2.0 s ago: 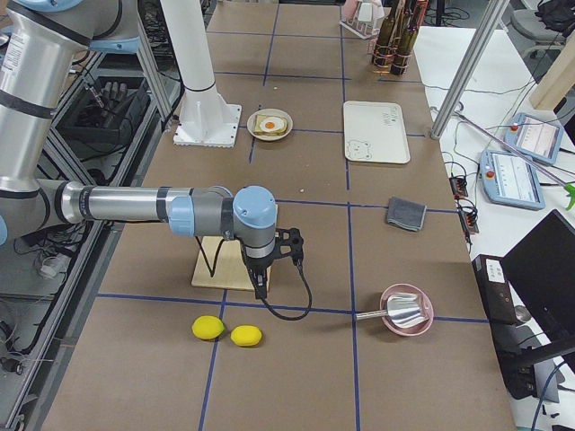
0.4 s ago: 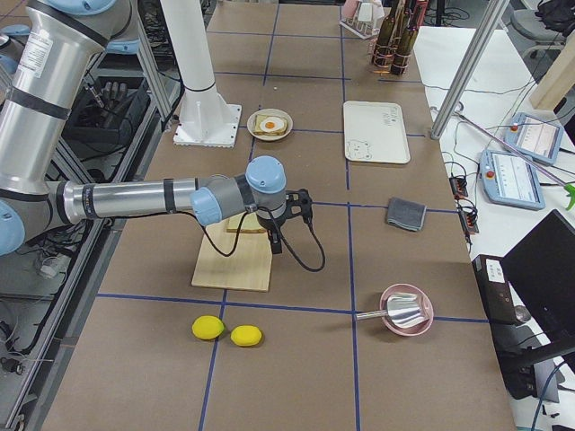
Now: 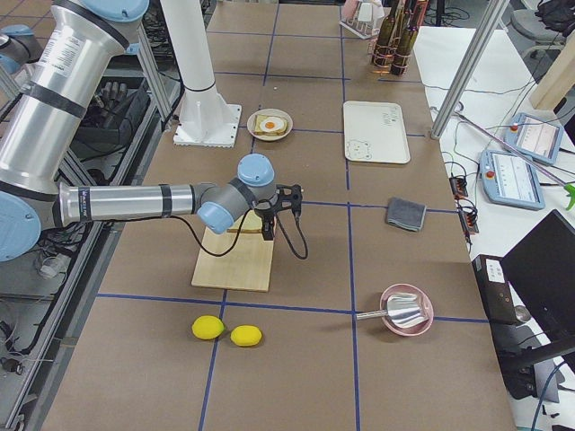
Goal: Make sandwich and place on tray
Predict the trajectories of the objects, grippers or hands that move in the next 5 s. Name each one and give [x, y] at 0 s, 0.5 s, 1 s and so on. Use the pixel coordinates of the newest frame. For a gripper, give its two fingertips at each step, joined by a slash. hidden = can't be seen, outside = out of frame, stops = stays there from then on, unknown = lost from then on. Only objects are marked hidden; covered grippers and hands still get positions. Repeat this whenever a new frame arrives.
plain bread slice: [247, 223] [247, 223] [247, 223] [247, 223] [247, 223] [248, 219] [250, 194] [257, 157] [271, 121] [271, 118] hidden
robot's right gripper: [272, 211]/[271, 237] [265, 215]/[263, 239] [260, 218]/[258, 238] [258, 219]/[256, 236] [256, 220]/[255, 235] [255, 225]/[255, 227] [256, 199]/[256, 201] [267, 159]/[268, 160] [280, 122]/[280, 123] [279, 118]/[279, 120] [275, 121]/[275, 122]

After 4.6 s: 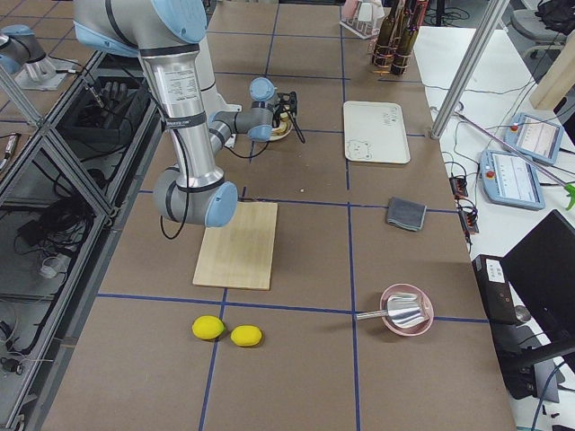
robot's left gripper: outside outside outside outside outside outside/[315, 3] [309, 32]/[300, 34] [285, 67]/[282, 69] [278, 96]/[278, 98] [273, 111]/[272, 113] [271, 113]/[271, 114]
robot's right gripper: [279, 119]/[279, 120] [275, 121]/[275, 122] [280, 116]/[280, 127] [303, 124]/[301, 143] [311, 171]/[314, 192] [292, 231]/[300, 255] [268, 268]/[271, 298] [265, 274]/[268, 304] [265, 276]/[267, 306] stops

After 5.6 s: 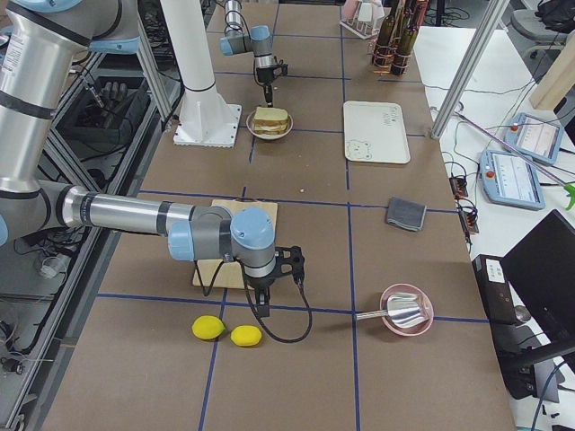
plain bread slice: [270, 116] [309, 115] [347, 114] [369, 117] [375, 123] stops
white plate with egg on toast: [270, 123] [308, 122] [345, 122] [367, 125] [372, 131] stops
robot's left gripper: [270, 112]/[270, 112] [291, 105]/[291, 105] [340, 103]/[340, 103] [368, 109]/[368, 109] [370, 110]/[370, 112] [366, 91]/[365, 100] [342, 48]/[337, 56] [329, 8]/[324, 16] outside/[310, 0] outside outside
robot's right gripper: [263, 281]/[265, 312] [262, 285]/[264, 317] [263, 286]/[264, 318] [262, 287]/[263, 319] [261, 289]/[261, 321] [259, 289]/[260, 321] [261, 289]/[261, 321] [263, 283]/[264, 315] [259, 279]/[259, 311] [256, 282]/[256, 314] [252, 283]/[252, 315]

